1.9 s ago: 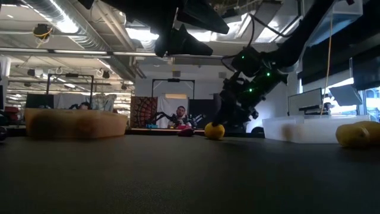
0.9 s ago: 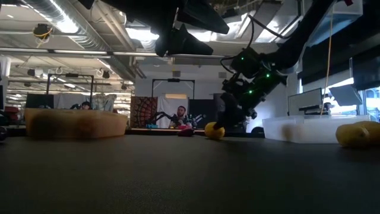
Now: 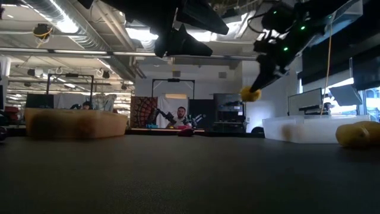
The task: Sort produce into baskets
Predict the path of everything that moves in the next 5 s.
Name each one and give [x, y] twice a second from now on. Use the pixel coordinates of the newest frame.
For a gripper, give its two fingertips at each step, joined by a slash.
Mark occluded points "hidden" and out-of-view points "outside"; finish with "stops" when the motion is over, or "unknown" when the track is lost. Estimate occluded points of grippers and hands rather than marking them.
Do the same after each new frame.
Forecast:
yellow lemon: [250, 94] [278, 97] [290, 114] [294, 129] stops
right gripper: [251, 92]/[256, 92] [277, 95]/[283, 95] [288, 110]/[294, 111] [291, 125]/[298, 125] [296, 116]/[304, 117] [300, 108]/[309, 109] [314, 96]/[322, 100] [328, 95]/[335, 98] [334, 106]/[340, 107] [340, 121]/[345, 123] [344, 125]/[349, 128]

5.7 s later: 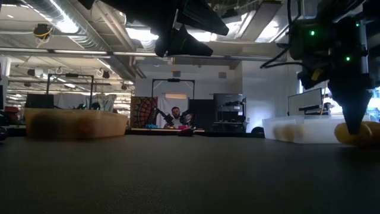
yellow lemon: [353, 134] [321, 110] [294, 91] [283, 98] [280, 116] [280, 124] [279, 131] stops
right gripper: [349, 131]/[354, 134] [319, 107]/[323, 108] [292, 89]/[296, 88] [279, 96]/[286, 94] [277, 114]/[285, 112] [277, 119]/[285, 116] [282, 119]/[290, 116] [303, 103]/[311, 99] [318, 99]/[323, 95] [330, 97]/[333, 94] [345, 105]/[348, 103]

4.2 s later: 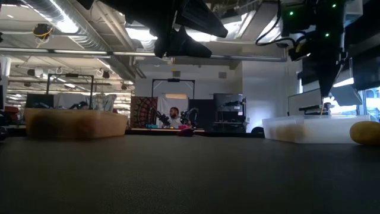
yellow lemon: [367, 133] [367, 133] [367, 133] [367, 133] [367, 133] [368, 134] [369, 135] [369, 127] [337, 97] [309, 95] [298, 105]
right gripper: [324, 98]/[328, 95] [334, 96]/[337, 94] [352, 111]/[354, 109] [351, 116]/[356, 114] [364, 133]/[362, 127] [369, 141]/[368, 133] [374, 141]/[372, 134] [372, 130]/[370, 124] [334, 98]/[337, 94] [305, 95]/[311, 91] [294, 105]/[301, 101]

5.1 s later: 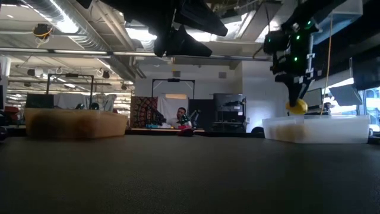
yellow lemon: [296, 107] [294, 121] [293, 128] [293, 129] stops
left gripper: [211, 53]/[226, 32] [211, 53]/[226, 33] [189, 59]/[201, 43] [151, 68]/[159, 59] [114, 76]/[119, 68] [78, 76]/[87, 51] [42, 77]/[55, 34] [56, 61]/[77, 25] [82, 41]/[113, 18] [109, 21]/[148, 11] [121, 15]/[153, 7]
right gripper: [292, 107]/[299, 103] [291, 121]/[298, 118] [288, 109]/[295, 109] [284, 81]/[291, 84] [281, 57]/[286, 63] [279, 51]/[285, 55] [277, 44]/[284, 48] [271, 36]/[282, 43] [263, 27]/[280, 38] [256, 18]/[278, 34] [245, 17]/[266, 27]

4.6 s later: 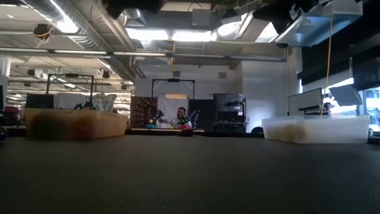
left gripper: [114, 17]/[156, 10] [123, 14]/[152, 7] [133, 12]/[149, 4] [139, 10]/[147, 2] [136, 10]/[153, 1] [133, 10]/[159, 1] [132, 10]/[174, 1] [132, 11]/[177, 1] [133, 12]/[179, 2] [133, 12]/[180, 2] [134, 15]/[181, 5]
right gripper: [254, 17]/[278, 33] [243, 17]/[263, 26] [232, 17]/[247, 20] [228, 17]/[240, 16] [253, 17]/[264, 26] [278, 18]/[288, 35] outside outside outside outside outside

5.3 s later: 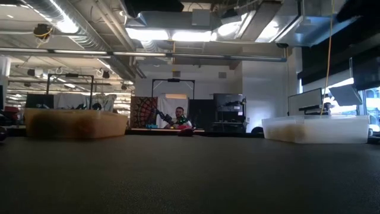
left gripper: [134, 17]/[182, 8] [145, 23]/[180, 14] [172, 40]/[176, 29] [174, 47]/[180, 37] [176, 53]/[183, 46] [177, 58]/[185, 51] [177, 59]/[186, 52] [177, 59]/[186, 52] [174, 61]/[182, 53] [164, 67]/[172, 59] [164, 68]/[172, 60]
right gripper: [337, 18]/[340, 21] [278, 44]/[285, 46] [245, 59]/[248, 62] [221, 85]/[225, 87] [198, 111]/[202, 112] [189, 120]/[197, 123] [182, 134]/[191, 136] [182, 135]/[191, 136] [191, 128]/[195, 128] [189, 127]/[193, 127] [183, 123]/[192, 124]

